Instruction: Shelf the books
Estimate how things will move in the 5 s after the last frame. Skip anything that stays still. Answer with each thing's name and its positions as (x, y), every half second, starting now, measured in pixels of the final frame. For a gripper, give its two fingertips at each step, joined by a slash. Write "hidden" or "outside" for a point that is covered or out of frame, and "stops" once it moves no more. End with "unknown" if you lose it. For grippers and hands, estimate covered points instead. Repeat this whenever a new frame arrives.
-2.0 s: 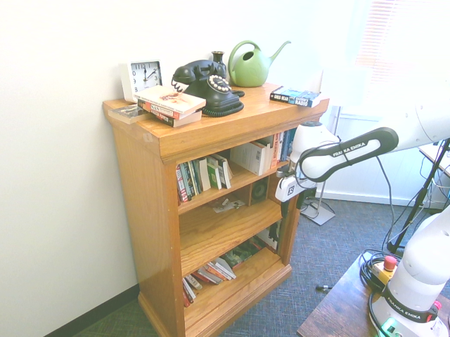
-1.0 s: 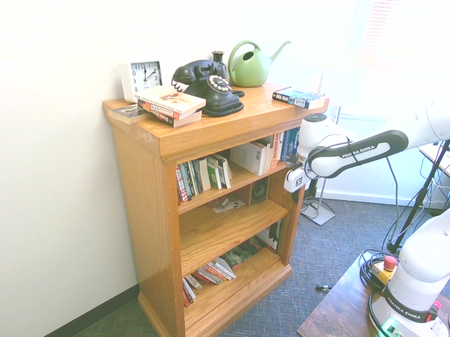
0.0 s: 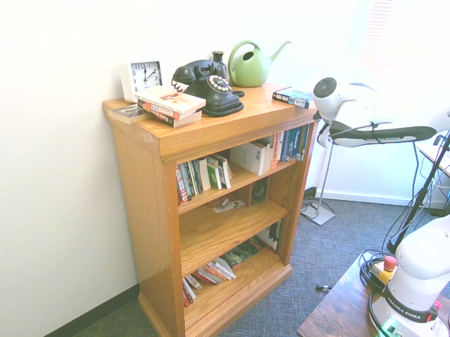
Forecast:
robot gripper: (335, 146)/(342, 131) (328, 126)/(333, 105) (314, 117)/(317, 93) (304, 112)/(306, 89) (303, 110)/(305, 87) (302, 107)/(304, 86) (301, 105)/(303, 88) (300, 103)/(302, 90) (300, 101)/(302, 92) (305, 103)/(306, 94) (308, 108)/(310, 99)

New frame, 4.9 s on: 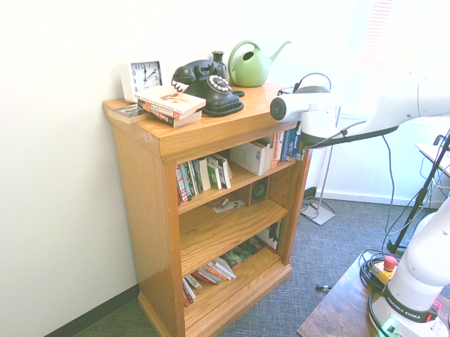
blue paperback book: (303, 99) (305, 111) (307, 122) (309, 134) (295, 144) (280, 155) (264, 161) (251, 164) (243, 165) (239, 166) (236, 167)
robot gripper: (308, 106)/(309, 97) (309, 117)/(312, 110) (311, 128)/(315, 122) (312, 140)/(319, 135) (298, 150)/(304, 145) (284, 160)/(290, 156) (268, 167)/(275, 163) (255, 169)/(262, 165) (247, 170)/(254, 166) (241, 171)/(250, 166) (237, 171)/(247, 165)

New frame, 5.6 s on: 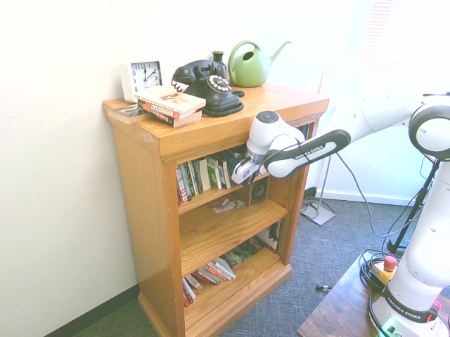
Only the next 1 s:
robot gripper: (231, 171)/(243, 164) (236, 171)/(250, 163) (242, 172)/(256, 163)

